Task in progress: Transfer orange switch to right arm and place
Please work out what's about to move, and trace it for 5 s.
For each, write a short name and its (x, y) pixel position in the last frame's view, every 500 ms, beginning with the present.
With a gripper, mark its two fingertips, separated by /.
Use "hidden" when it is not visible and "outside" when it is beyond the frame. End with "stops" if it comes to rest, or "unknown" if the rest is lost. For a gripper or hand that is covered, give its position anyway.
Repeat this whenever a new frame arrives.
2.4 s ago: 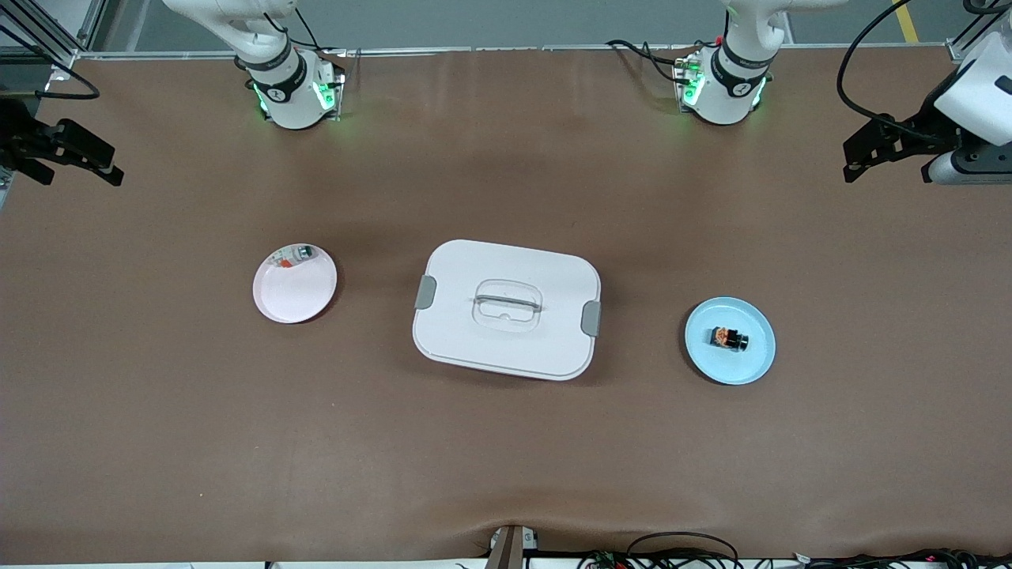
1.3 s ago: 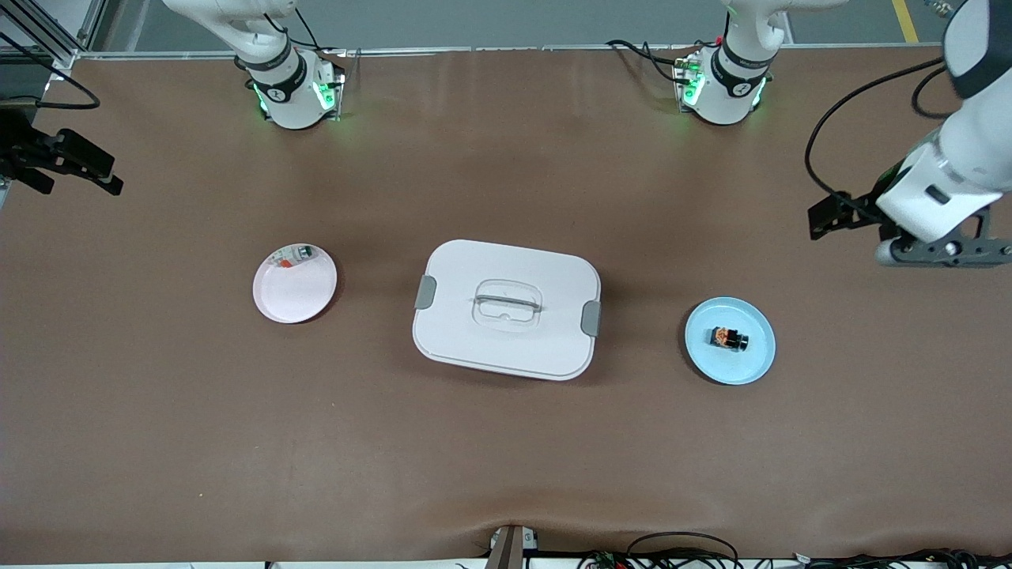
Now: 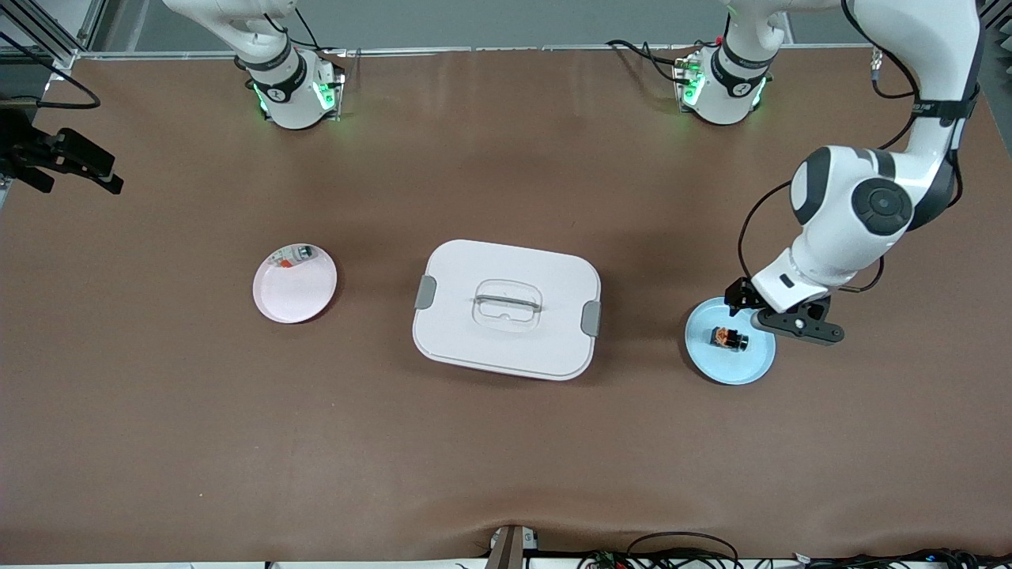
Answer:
orange and black switch: (729, 338) (729, 338) (729, 338) (729, 338) (729, 338) (729, 338) (729, 338) (731, 336) (744, 325) (729, 310) (694, 293)
robot's left gripper: (734, 312)/(783, 324) (719, 325)/(764, 338) (712, 331)/(755, 343) (708, 331)/(750, 344) (710, 331)/(752, 344) (707, 334)/(747, 346) (712, 336)/(744, 346) (717, 335)/(748, 345) (738, 328)/(773, 338) (737, 314)/(775, 323) (687, 300)/(724, 301)
robot's right gripper: (54, 187)/(118, 188) (52, 187)/(117, 188) (51, 188)/(116, 189) (50, 189)/(115, 191) (50, 189)/(115, 191) (49, 189)/(115, 191) (48, 190)/(113, 191) (47, 189)/(112, 191) (47, 189)/(112, 191) (55, 197)/(119, 199) (80, 218)/(139, 219)

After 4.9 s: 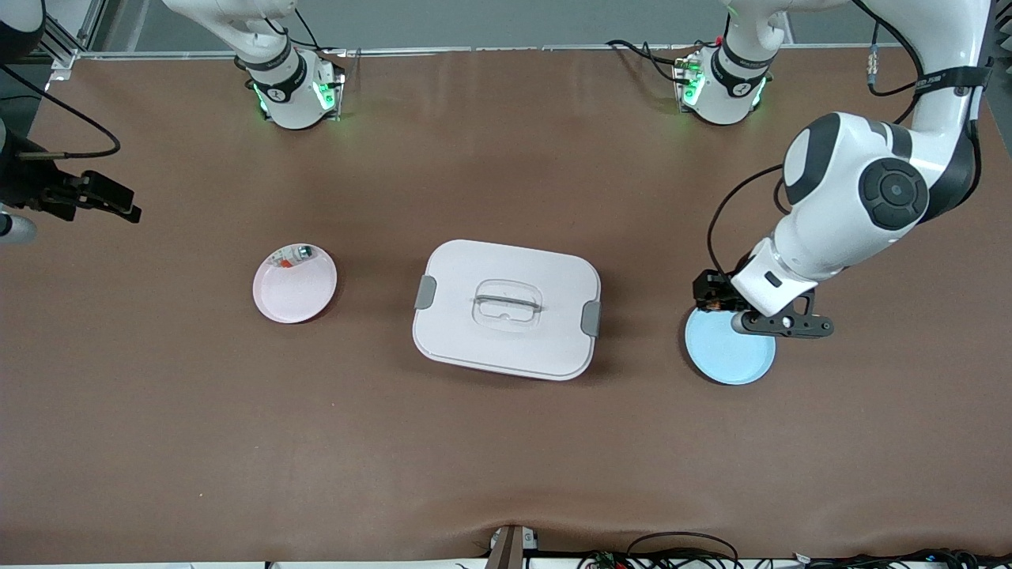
orange and black switch: (708, 297) (622, 271) (543, 255) (492, 244) (469, 242) stops
robot's left gripper: (699, 302)/(737, 305) (615, 278)/(647, 269) (533, 259)/(559, 235) (482, 252)/(504, 221) (458, 249)/(475, 216) (460, 256)/(474, 220) stops
robot's right gripper: (76, 215)/(136, 216) (88, 225)/(147, 227) (94, 225)/(152, 227) (161, 224)/(199, 226) (245, 215)/(271, 209) (345, 215)/(370, 206) (387, 208)/(411, 201) (420, 220)/(447, 215) (443, 225)/(471, 222) (461, 231)/(484, 230) (474, 237)/(486, 237)

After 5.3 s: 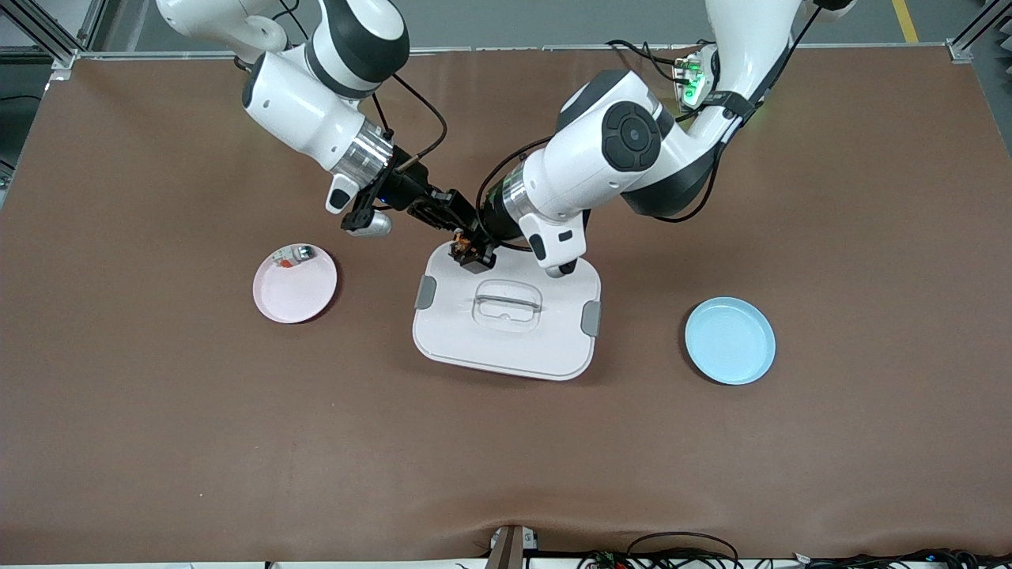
orange and black switch: (465, 247) (465, 250) (465, 253) (425, 258) (388, 261) (353, 264) (326, 272) (303, 280) (290, 280) stops
robot's left gripper: (459, 258)/(472, 222) (459, 265)/(477, 217) (483, 284)/(498, 234) (529, 286)/(557, 245) (603, 311)/(646, 278) (676, 318)/(727, 293) (767, 297)/(827, 279) (823, 272)/(887, 255) (828, 246)/(895, 232) (846, 225)/(916, 217) (847, 207)/(917, 201)
robot's right gripper: (475, 237)/(487, 237) (477, 240)/(489, 240) (473, 246)/(486, 244) (433, 254)/(451, 247) (373, 258)/(391, 245) (330, 269)/(343, 252) (304, 286)/(311, 267) (291, 292)/(298, 274) (274, 292)/(280, 275) stops

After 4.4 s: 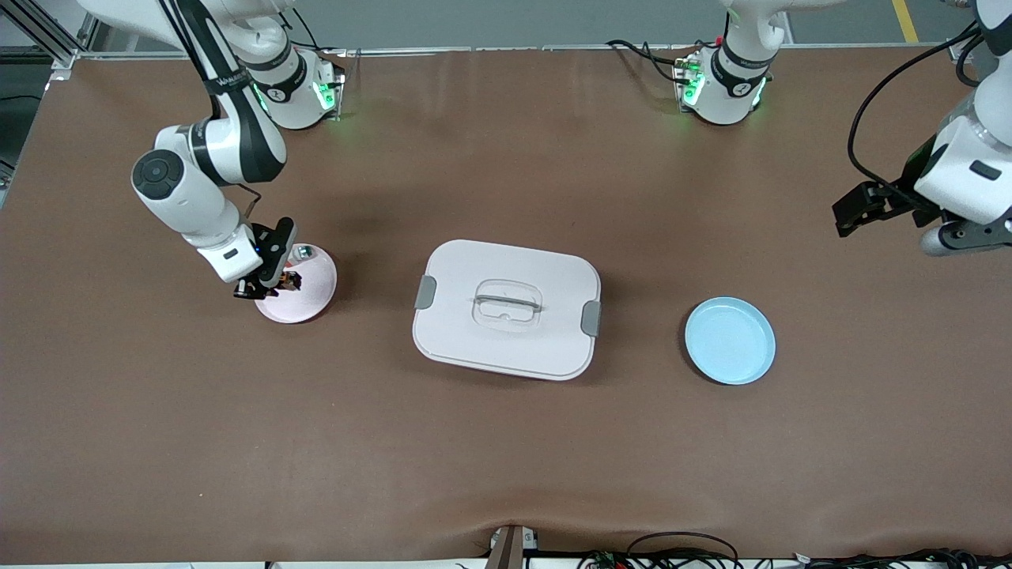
robot's left gripper: (842, 230)/(913, 221) (848, 209)/(918, 203) (847, 201)/(919, 197) (846, 201)/(917, 198) (846, 201)/(917, 198) (845, 202)/(916, 198) (833, 199)/(902, 198) stops
robot's right gripper: (272, 294)/(278, 278) (276, 297)/(283, 281) (284, 298)/(290, 283) (284, 300)/(292, 281) (277, 308)/(293, 273) (260, 287)/(282, 251) (229, 257)/(262, 225) (188, 232)/(234, 213) (148, 212)/(203, 204) (103, 203)/(162, 204) (70, 185)/(135, 191)

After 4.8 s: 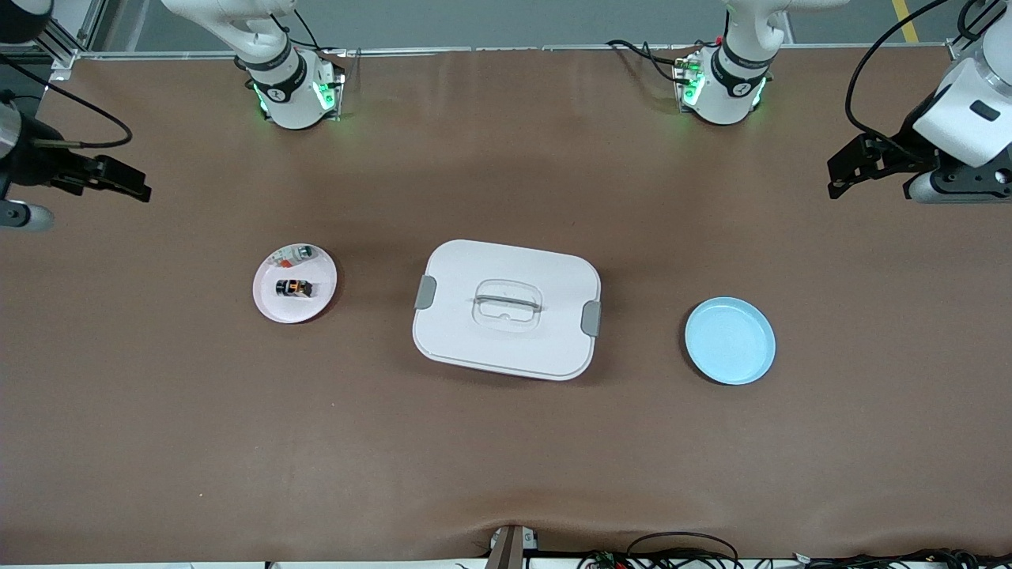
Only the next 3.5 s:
robot's right gripper: (85, 189)/(147, 196) (79, 187)/(144, 191) (80, 194)/(144, 197) (59, 212)/(124, 211) (55, 212)/(121, 211) (61, 211)/(126, 207) (69, 202)/(133, 198) (68, 191)/(131, 188)

